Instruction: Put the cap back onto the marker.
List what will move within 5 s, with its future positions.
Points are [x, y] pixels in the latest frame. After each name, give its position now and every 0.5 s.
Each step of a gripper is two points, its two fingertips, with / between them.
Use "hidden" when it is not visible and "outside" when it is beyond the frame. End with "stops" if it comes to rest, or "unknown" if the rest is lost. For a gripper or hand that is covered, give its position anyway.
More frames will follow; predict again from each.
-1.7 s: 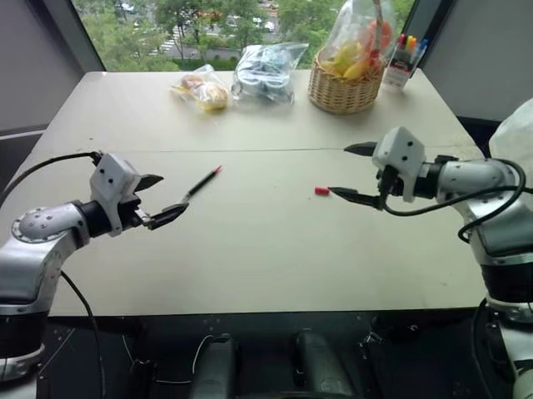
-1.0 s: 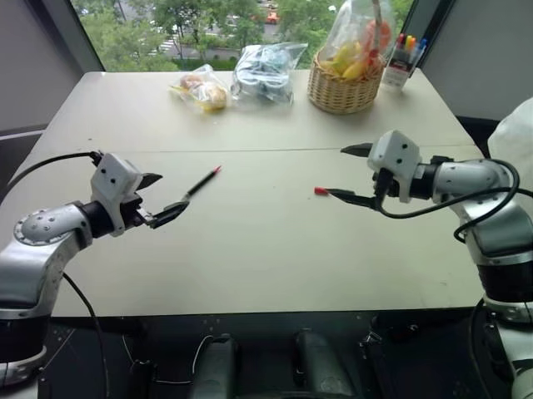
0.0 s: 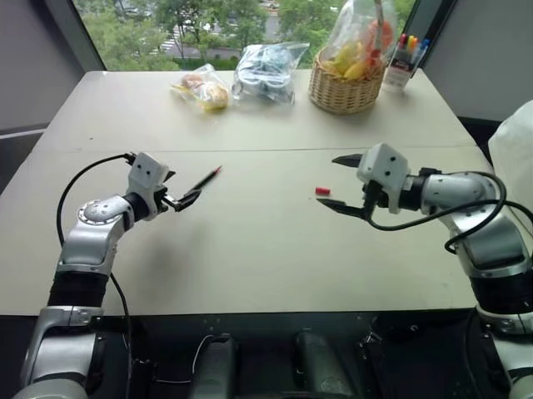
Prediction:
black marker with red tip: [202, 184] [202, 184] [202, 184] [202, 185] [204, 187] [205, 190] [207, 188] [207, 187] [207, 187] [213, 189] [227, 197]
red marker cap: [322, 191] [322, 191] [322, 191] [322, 191] [322, 191] [322, 191] [322, 191] [322, 191] [322, 192] [318, 193] [301, 193]
left gripper: [176, 172]/[202, 190] [180, 174]/[204, 190] [183, 175]/[206, 190] [188, 179]/[206, 190] [194, 185]/[204, 193] [200, 191]/[203, 195] [202, 190]/[205, 194] [202, 190]/[205, 194] [203, 190]/[206, 194] [208, 191]/[211, 196] [221, 197]/[223, 202]
right gripper: [331, 161]/[316, 199] [330, 159]/[313, 196] [328, 156]/[310, 194] [329, 158]/[310, 194] [329, 163]/[311, 197] [330, 168]/[311, 199] [325, 171]/[309, 196] [324, 176]/[309, 199] [321, 183]/[312, 199] [315, 190]/[313, 196] [297, 190]/[295, 196]

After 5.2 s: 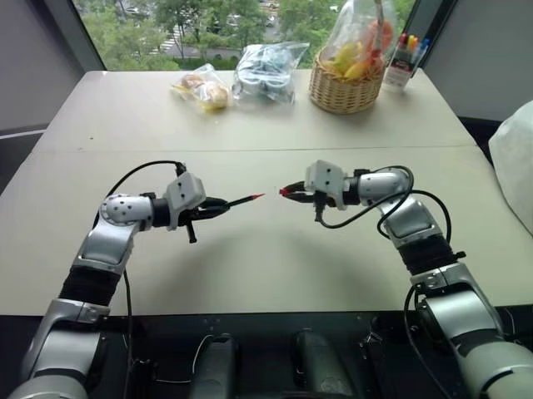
black marker with red tip: [234, 203] [241, 200] [242, 201] [244, 201] [246, 201] [247, 201] [248, 201] [248, 202] [250, 204] [251, 209] [252, 213]
red marker cap: [287, 192] [282, 195] [287, 193] [287, 193] [287, 193] [287, 193] [287, 192] [286, 193] [282, 197] [279, 204] [279, 209]
left gripper: [228, 202]/[230, 207] [235, 199]/[236, 204] [236, 199]/[237, 204] [237, 199]/[239, 205] [239, 199]/[241, 205] [240, 200]/[242, 205] [241, 200]/[242, 206] [241, 201]/[243, 207] [242, 203]/[243, 208] [243, 207]/[245, 213] [245, 211]/[245, 216]
right gripper: [283, 189]/[282, 195] [278, 191]/[277, 198] [283, 190]/[282, 196] [283, 190]/[282, 196] [283, 190]/[282, 196] [284, 189]/[283, 196] [284, 188]/[283, 196] [282, 190]/[282, 197] [279, 194]/[279, 201] [277, 200]/[277, 207] [277, 205]/[277, 213]

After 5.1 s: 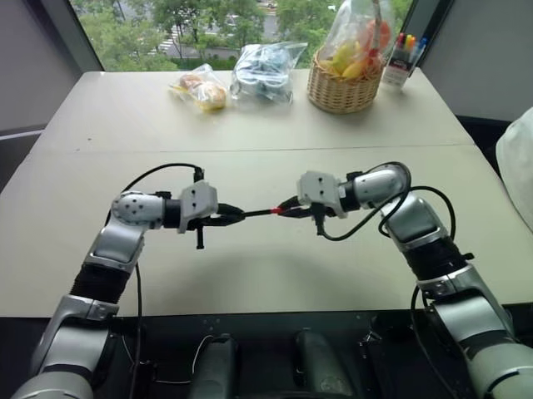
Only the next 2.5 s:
black marker with red tip: [252, 214] [247, 210] [251, 212] [254, 213] [222, 213] [179, 208]
red marker cap: [279, 210] [275, 207] [277, 208] [280, 209] [242, 203] [190, 189]
left gripper: [245, 212]/[246, 217] [239, 209]/[241, 214] [243, 210]/[244, 216] [247, 212]/[247, 217] [216, 214]/[219, 218] [176, 212]/[181, 214]
right gripper: [277, 206]/[277, 214] [272, 203]/[272, 210] [262, 205]/[264, 221] [251, 208]/[255, 231] [260, 201]/[262, 229] [271, 193]/[267, 220]

